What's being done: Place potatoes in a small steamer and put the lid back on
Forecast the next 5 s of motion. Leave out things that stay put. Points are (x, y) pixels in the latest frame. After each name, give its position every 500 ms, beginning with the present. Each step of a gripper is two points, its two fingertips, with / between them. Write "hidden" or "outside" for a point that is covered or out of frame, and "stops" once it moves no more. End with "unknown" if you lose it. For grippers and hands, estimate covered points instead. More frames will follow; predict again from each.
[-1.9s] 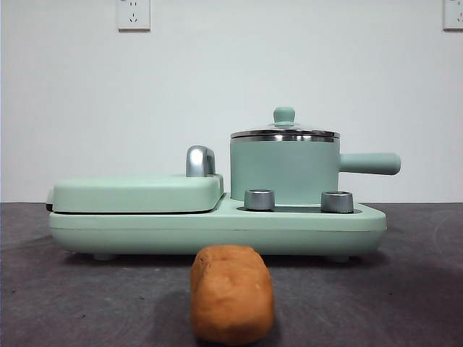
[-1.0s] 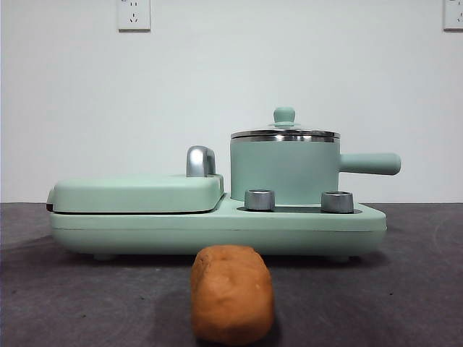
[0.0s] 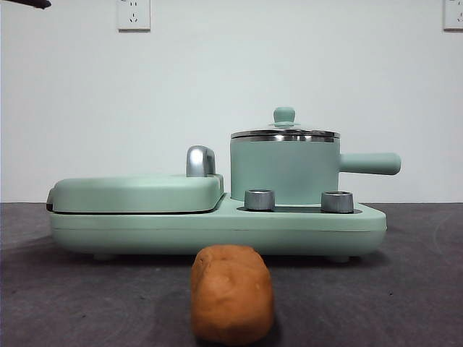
glass lid with green knob: (285, 129) (285, 129) (285, 129) (285, 129) (285, 129) (285, 129) (285, 129) (285, 129) (285, 129) (269, 104) (213, 65)
left gripper: (51, 5)/(64, 0) (80, 11)/(103, 0) (160, 31)/(196, 0) (219, 69)/(264, 34) (254, 100)/(300, 81) (262, 117)/(305, 107) (271, 118)/(309, 112) (272, 124)/(302, 121) (274, 123)/(299, 121) (260, 96)/(283, 94) (205, 53)/(228, 53)

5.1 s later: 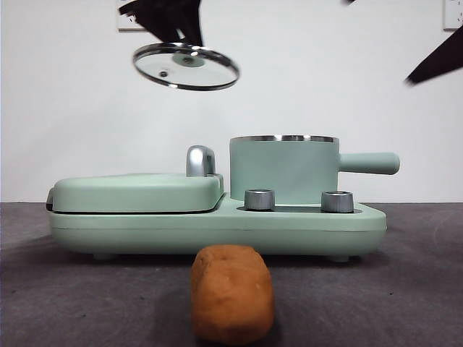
glass lid with green knob: (187, 64) (154, 70) (147, 72) (141, 72) (132, 72) (132, 72) (133, 72) (138, 71) (180, 66) (265, 61) (289, 92)
orange-brown potato: (231, 294) (231, 294) (231, 259) (231, 176) (258, 103) (278, 120) hidden hidden hidden hidden hidden
left gripper: (179, 51)/(203, 52) (148, 58)/(171, 59) (141, 59)/(164, 60) (135, 59)/(158, 60) (127, 59)/(150, 61) (127, 59)/(150, 61) (127, 59)/(151, 61) (132, 58)/(155, 60) (172, 52)/(195, 52) (255, 46)/(280, 44) (277, 80)/(302, 77)
right gripper: (346, 3)/(406, 82) (210, 178)/(306, 219) (179, 238)/(272, 240) (200, 179)/(258, 169) (239, 98)/(275, 102) (263, 119)/(292, 124) (268, 149)/(296, 153) (261, 117)/(315, 128) (336, 0)/(384, 9) outside outside

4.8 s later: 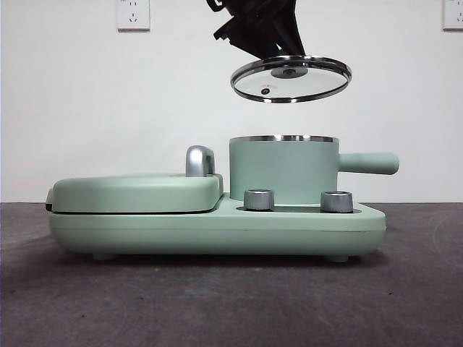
glass lid with green knob: (291, 77) (286, 111) (280, 118) (280, 122) (283, 125) (284, 128) stops
left gripper: (279, 63)/(304, 59) (275, 102)/(300, 99) (270, 111)/(294, 108) (270, 115)/(294, 113) (273, 119)/(297, 117) (273, 121)/(298, 120) (260, 109)/(293, 103) (239, 87)/(284, 70) outside outside outside

